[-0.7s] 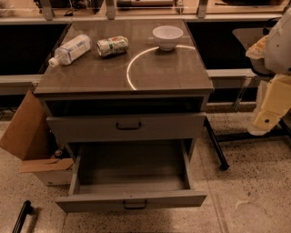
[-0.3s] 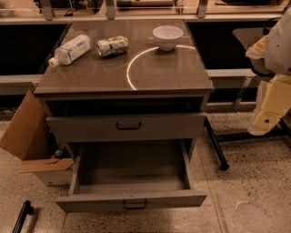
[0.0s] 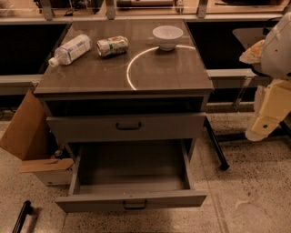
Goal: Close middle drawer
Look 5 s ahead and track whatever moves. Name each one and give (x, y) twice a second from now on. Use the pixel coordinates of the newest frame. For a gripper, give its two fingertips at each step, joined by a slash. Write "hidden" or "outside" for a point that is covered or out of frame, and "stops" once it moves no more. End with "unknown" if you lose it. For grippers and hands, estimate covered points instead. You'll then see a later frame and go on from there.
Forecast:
robot gripper with yellow fingers: (240, 59)/(253, 138) (214, 92)/(223, 175) (203, 111)/(211, 193) (199, 122)/(208, 202) (190, 141)/(199, 214) (179, 165)/(187, 228) (174, 177)/(181, 231) (171, 184)/(180, 231) (169, 190)/(180, 231) (166, 199)/(179, 231) (166, 214)/(175, 229)

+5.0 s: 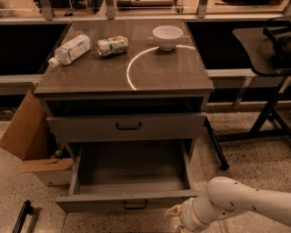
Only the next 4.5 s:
gray drawer with black handle: (132, 175) (132, 175) (132, 175) (132, 173) (132, 171) (132, 168) (132, 163) (132, 158) (132, 153) (132, 150)
robot gripper with yellow fingers: (166, 214)/(175, 229) (167, 212)/(172, 223) (169, 211)/(169, 217) (168, 205)/(169, 211) (168, 200)/(168, 205) (169, 194)/(169, 198) (170, 184)/(171, 188) (171, 173)/(171, 177) (170, 166)/(170, 170) (170, 162)/(170, 166)

